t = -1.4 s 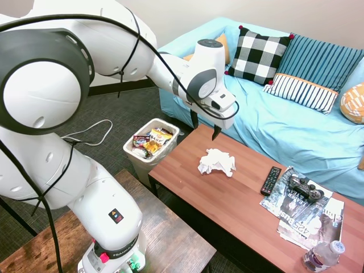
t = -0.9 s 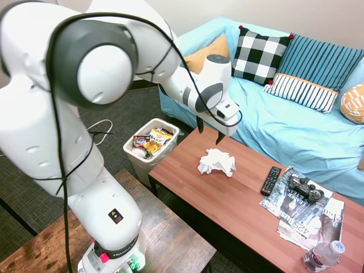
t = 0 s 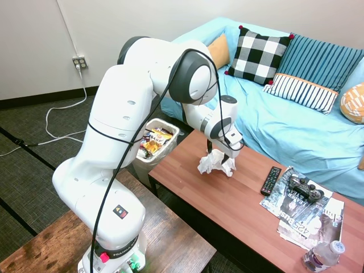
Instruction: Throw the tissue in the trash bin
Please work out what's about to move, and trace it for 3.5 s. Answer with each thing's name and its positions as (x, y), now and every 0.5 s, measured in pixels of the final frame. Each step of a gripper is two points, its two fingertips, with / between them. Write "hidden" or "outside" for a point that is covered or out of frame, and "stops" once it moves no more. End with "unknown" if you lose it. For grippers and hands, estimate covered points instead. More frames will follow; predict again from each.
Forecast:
crumpled white tissue: (217, 162) (217, 163) (218, 163) (219, 161) (220, 159) (203, 142) (176, 131) (157, 134)
robot gripper: (209, 154)/(222, 164) (209, 157)/(220, 167) (210, 158)/(218, 165) (213, 155)/(218, 160) (215, 152)/(217, 154) (197, 135)/(198, 136) (168, 126)/(170, 127) (150, 129)/(152, 130)

